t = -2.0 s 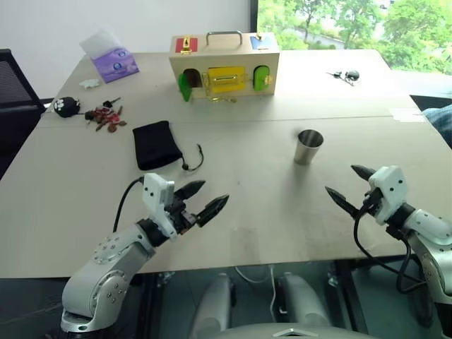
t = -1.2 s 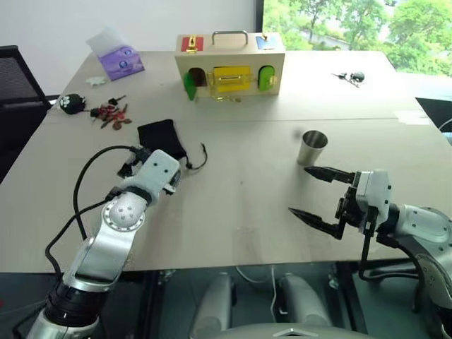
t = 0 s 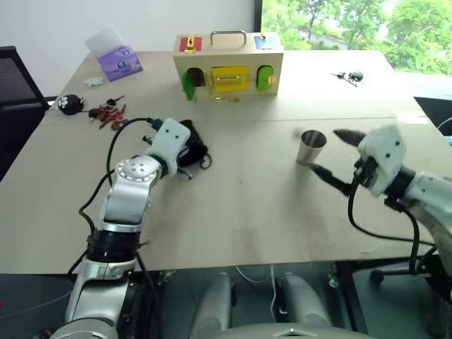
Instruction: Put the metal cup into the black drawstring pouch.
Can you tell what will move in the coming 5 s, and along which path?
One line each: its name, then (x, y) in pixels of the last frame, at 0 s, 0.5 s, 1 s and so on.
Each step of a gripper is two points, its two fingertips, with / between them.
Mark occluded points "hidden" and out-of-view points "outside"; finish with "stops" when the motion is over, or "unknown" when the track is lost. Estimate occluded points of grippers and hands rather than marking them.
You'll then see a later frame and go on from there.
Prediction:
black drawstring pouch: (184, 144) (218, 150) (220, 150) (219, 151) (217, 151) (216, 150) (213, 150) (208, 146) (208, 145) (204, 152) (203, 162)
metal cup: (311, 148) (311, 148) (311, 148) (290, 153) (264, 159) (240, 163) (237, 161) (231, 164) hidden hidden hidden
left gripper: (185, 148)/(189, 150) (223, 149)/(226, 152) (227, 150)/(230, 153) (225, 149)/(228, 152) (224, 148)/(226, 151) (221, 147)/(223, 150) (217, 145)/(219, 149) (220, 153)/(223, 157) (227, 157)/(230, 160) (222, 153)/(224, 157) (214, 147)/(217, 150)
right gripper: (333, 131)/(309, 165) (339, 102)/(313, 124) (321, 134)/(315, 142) (302, 141)/(299, 145) (277, 148)/(274, 153) (254, 153)/(251, 158) (250, 157)/(248, 161) (242, 165)/(239, 169) (227, 148)/(225, 153) (218, 146)/(214, 155) (241, 131)/(226, 160)

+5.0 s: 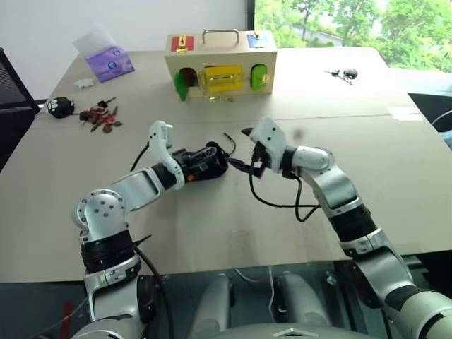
black drawstring pouch: (203, 162) (203, 162) (201, 172) (205, 172) (208, 168) (242, 165) (247, 160) (244, 156) (247, 153) (244, 154) (236, 155)
metal cup: hidden (211, 166) (203, 174) (207, 174) (210, 170) hidden (248, 155) (244, 153) (249, 156) (244, 156) hidden
left gripper: (214, 147)/(217, 150) (203, 147)/(206, 150) (191, 159)/(194, 162) (192, 159)/(195, 162) (193, 155)/(196, 158) (200, 138)/(213, 142) (197, 119)/(217, 128) (192, 88)/(213, 90) (239, 89)/(264, 104) (261, 89)/(270, 98) (244, 119)/(250, 124)
right gripper: (241, 131)/(226, 160) (239, 145)/(229, 174) (228, 147)/(226, 152) (245, 106)/(243, 112) (258, 106)/(256, 112) (254, 65)/(251, 71) (246, 57)/(244, 64) (246, 48)/(244, 56) (241, 45)/(239, 54) (237, 45)/(235, 53) (282, 46)/(280, 53)

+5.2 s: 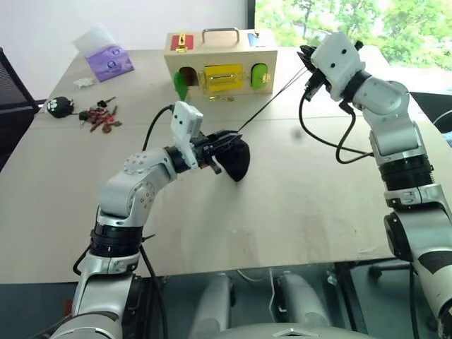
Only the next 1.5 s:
black drawstring pouch: (232, 155) (245, 155) (261, 156) (277, 157)
left gripper: (237, 131)/(242, 135) (218, 144)/(229, 149) (194, 162)/(212, 168) (169, 179)/(196, 188)
right gripper: (300, 47)/(297, 53) (317, 90)/(308, 100) (332, 138)/(317, 154) (347, 186)/(325, 208)

